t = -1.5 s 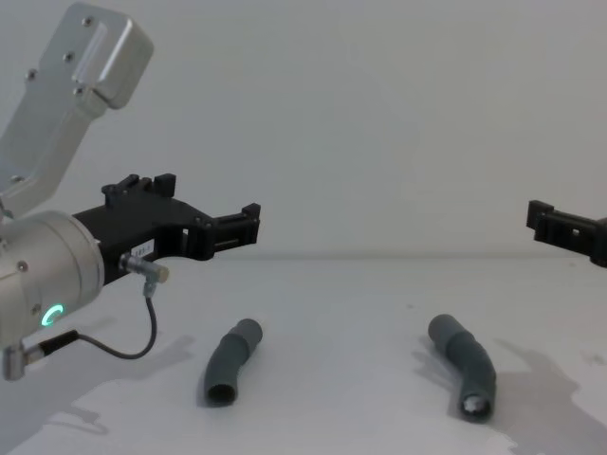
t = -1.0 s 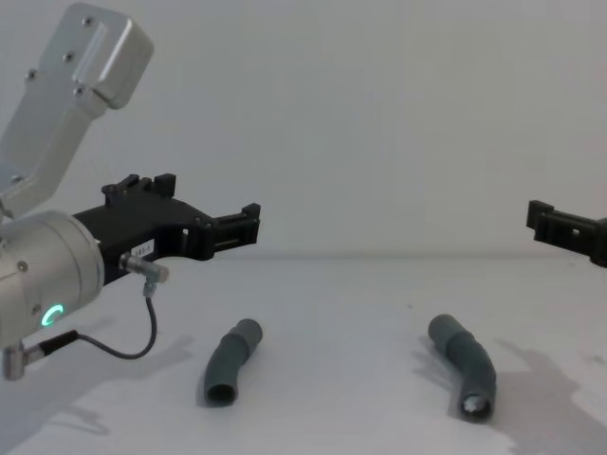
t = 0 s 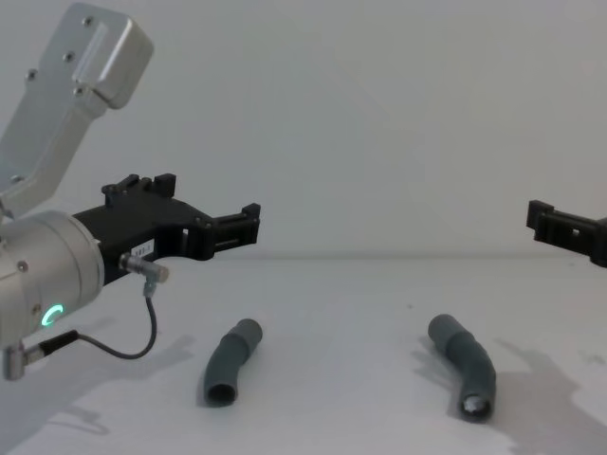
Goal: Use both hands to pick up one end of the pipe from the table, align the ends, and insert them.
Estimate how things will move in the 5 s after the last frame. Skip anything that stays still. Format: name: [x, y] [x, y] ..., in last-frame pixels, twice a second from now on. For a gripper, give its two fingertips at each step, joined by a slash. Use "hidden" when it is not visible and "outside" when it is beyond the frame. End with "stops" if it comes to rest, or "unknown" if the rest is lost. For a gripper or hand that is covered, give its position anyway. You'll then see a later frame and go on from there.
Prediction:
left gripper: [169, 182]/[254, 212] [169, 182]/[254, 212] [169, 182]/[254, 212] [169, 182]/[254, 212] [169, 182]/[254, 212] [169, 184]/[254, 214] [169, 188]/[255, 218] [168, 201]/[254, 231] [163, 248]/[250, 275] [163, 271]/[249, 298] [172, 286]/[250, 311]

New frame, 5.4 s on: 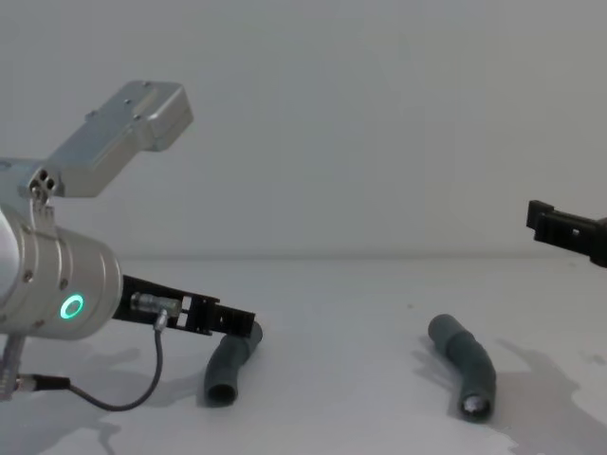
left gripper: [179, 300]/[252, 324] [194, 306]/[265, 328] [198, 313]/[268, 333] [202, 319]/[271, 338] [204, 329]/[273, 346] [205, 338]/[271, 354] [213, 341]/[261, 353] [221, 344]/[248, 350] stops
right gripper: [533, 213]/[605, 196] [533, 213]/[605, 196] [533, 213]/[605, 196] [533, 213]/[605, 196] [533, 213]/[605, 196] [533, 213]/[605, 196] [533, 213]/[605, 196] [533, 213]/[605, 196] [528, 211]/[604, 195] [502, 199]/[588, 190] [467, 235]/[542, 222]

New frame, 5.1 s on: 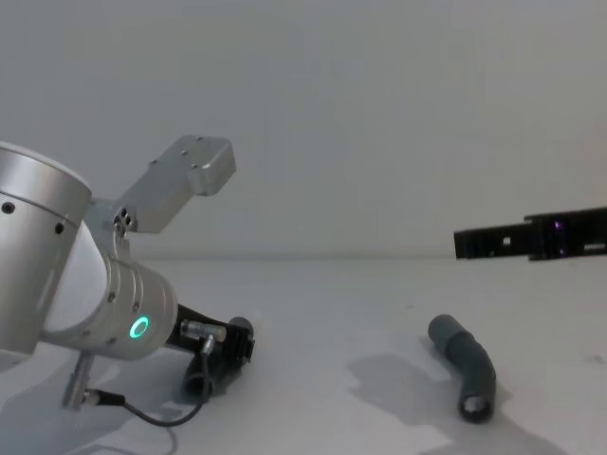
right gripper: [459, 245]/[531, 230] [455, 303]/[523, 285] [463, 326]/[524, 308] [468, 341]/[525, 322] [461, 339]/[513, 321] [447, 340]/[496, 321] [435, 345]/[484, 324] [422, 353]/[471, 332] [415, 355]/[466, 334] [425, 357]/[475, 339] [436, 379]/[485, 359]

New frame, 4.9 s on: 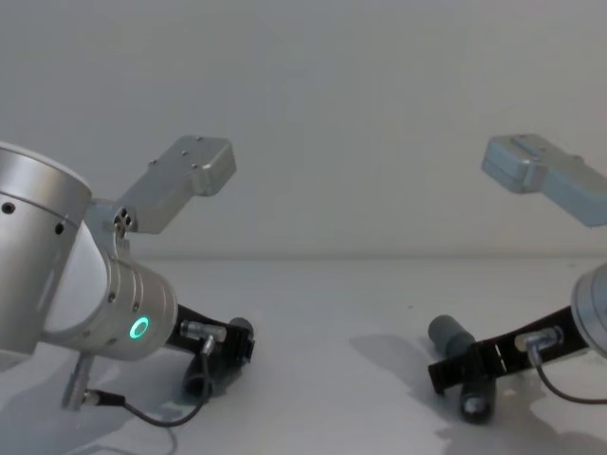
gray hose with white connector: [222, 353] [222, 353] [222, 353] [232, 324] [244, 288] [257, 242] [251, 206] [267, 180] [284, 169] [301, 157] [318, 153]
gray corrugated hose: [469, 363] [472, 368] [476, 373] [488, 360] [502, 342] [520, 300] [548, 211] [580, 174] [582, 181] stops
left gripper: [221, 344]/[248, 350] [221, 344]/[248, 350] [221, 344]/[248, 350] [232, 316]/[258, 324] [246, 280]/[271, 291] [259, 234]/[284, 248] [255, 193]/[279, 212] [270, 167]/[292, 189] [290, 156]/[310, 179] [309, 145]/[327, 170] [327, 140]/[343, 167]
right gripper: [433, 378]/[485, 358] [449, 381]/[486, 363] [464, 383]/[488, 367] [476, 371]/[498, 356] [488, 355]/[510, 341] [506, 313]/[533, 300] [537, 230]/[570, 213] [572, 200]/[605, 179] [575, 209]/[605, 186] [577, 217]/[605, 193] [577, 216]/[605, 189]

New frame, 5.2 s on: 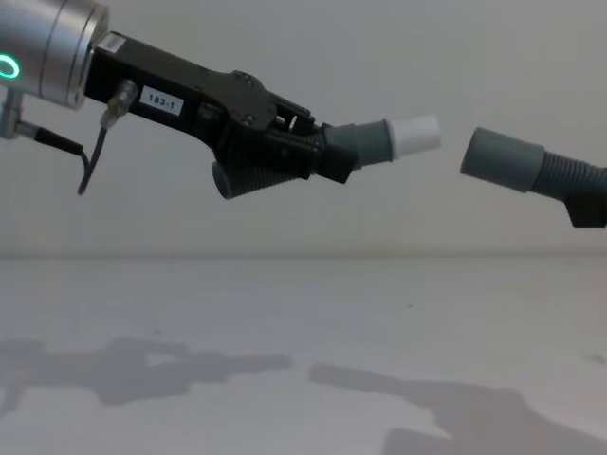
gray hose with white connector: [324, 154] [345, 142] [360, 143] [342, 152] [328, 159] [328, 161] [327, 163] [327, 164] [327, 165] [324, 167] [320, 169]
gray corrugated hose: [580, 181] [579, 178] [586, 177] [588, 178] [590, 178] [587, 177] [583, 176] [574, 176] [565, 176] [556, 172] [547, 166]
left gripper: [334, 140]/[349, 168] [355, 130]/[370, 158] [368, 130]/[385, 157] [352, 138]/[368, 166] [338, 145]/[354, 174] [338, 148]/[353, 177] [338, 149]/[351, 179] [338, 150]/[350, 181] [338, 151]/[349, 183] [335, 153]/[346, 185] [332, 154]/[342, 187]
right gripper: [576, 213]/[605, 185] [576, 211]/[605, 181] [582, 211]/[605, 181] [587, 212]/[605, 181] [590, 212]/[605, 181] [587, 210]/[605, 179] [582, 209]/[604, 178] [572, 209]/[596, 177] [562, 209]/[588, 176] [554, 205]/[578, 170] [545, 200]/[568, 163]

